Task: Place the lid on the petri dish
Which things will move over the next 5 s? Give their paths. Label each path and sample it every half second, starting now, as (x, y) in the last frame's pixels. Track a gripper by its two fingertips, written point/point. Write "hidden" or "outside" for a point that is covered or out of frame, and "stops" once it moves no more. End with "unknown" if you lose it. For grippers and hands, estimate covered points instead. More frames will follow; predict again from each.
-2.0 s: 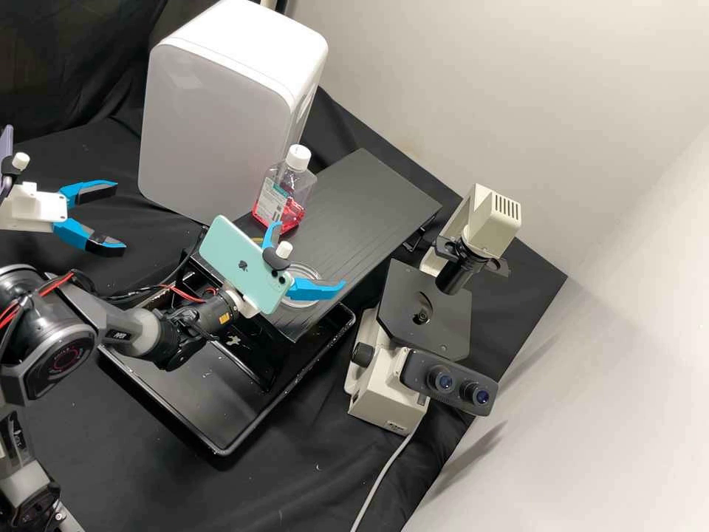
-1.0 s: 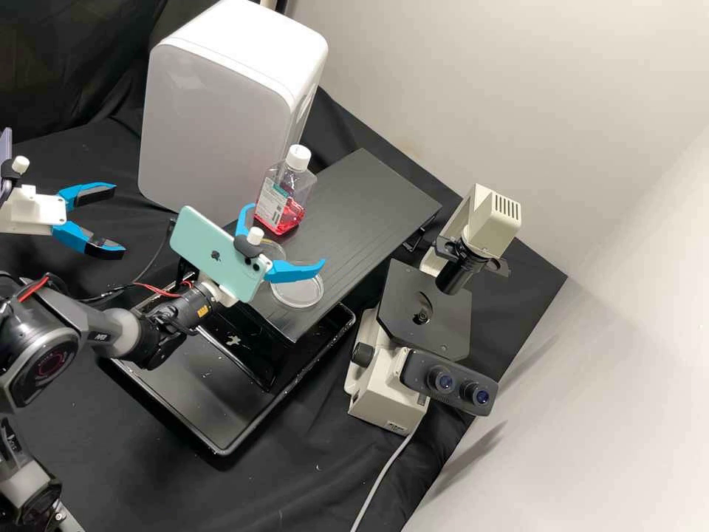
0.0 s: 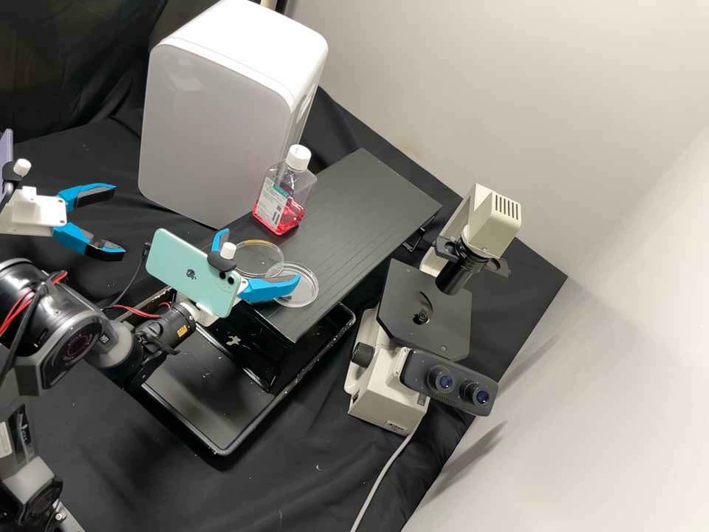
right gripper: (228, 231)/(300, 277) (228, 232)/(300, 277) (230, 231)/(301, 277) (238, 233)/(298, 273) (247, 235)/(295, 269) (255, 237)/(293, 265) (259, 239)/(296, 267) (251, 236)/(301, 272) (242, 233)/(307, 279) (237, 231)/(307, 277) (233, 229)/(305, 273)

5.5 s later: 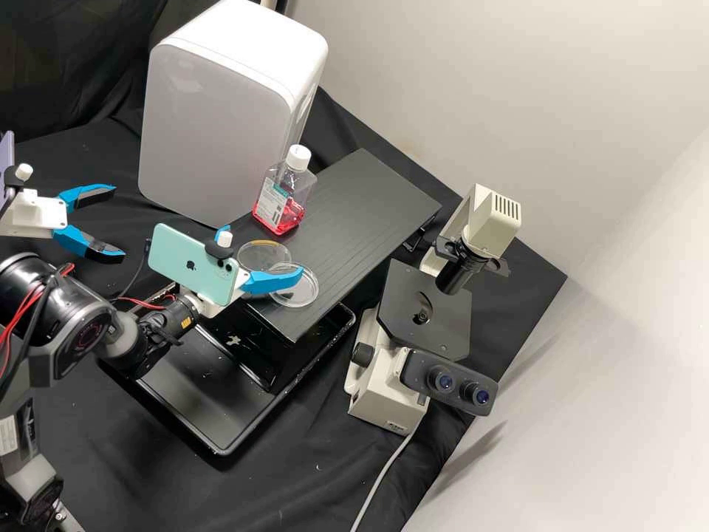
clear petri dish lid: (265, 259) (265, 259) (265, 259) (264, 258) (264, 257) (268, 261) (277, 268) (287, 277) (294, 285) stops
right gripper: (229, 227)/(304, 268) (231, 227)/(302, 268) (233, 228)/(301, 267) (238, 229)/(299, 265) (244, 231)/(298, 262) (251, 234)/(301, 266) (262, 239)/(310, 275) (273, 248)/(320, 289) (283, 255)/(327, 300) (284, 253)/(327, 299) (280, 250)/(323, 296)

